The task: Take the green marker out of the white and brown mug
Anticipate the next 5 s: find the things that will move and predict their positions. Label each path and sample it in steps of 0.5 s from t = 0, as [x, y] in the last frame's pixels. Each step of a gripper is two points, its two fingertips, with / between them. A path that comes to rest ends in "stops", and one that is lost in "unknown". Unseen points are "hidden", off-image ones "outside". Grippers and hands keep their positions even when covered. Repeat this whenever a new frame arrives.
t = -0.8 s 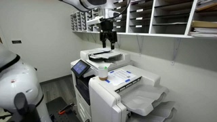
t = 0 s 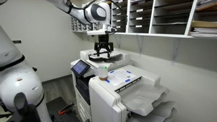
green marker: [103, 72] [103, 72] [103, 72] [103, 72] [103, 72] [103, 72] [103, 72] [104, 71] [104, 66] [105, 62] [107, 60]
gripper: [109, 57]/[99, 56] [105, 61]/[95, 61] [107, 60]/[96, 62] [107, 58]/[96, 60] [107, 63]/[99, 64] [105, 64]/[99, 66] [105, 67]/[101, 68] [105, 68]/[102, 69] [106, 69]/[105, 69] [106, 64]/[105, 64] [109, 56]/[108, 56]

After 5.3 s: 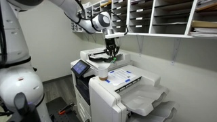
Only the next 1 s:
green marker: [112, 62] [115, 71] [116, 72]
gripper: [115, 60]/[113, 60] [117, 69]/[115, 70] [118, 70]/[116, 71]

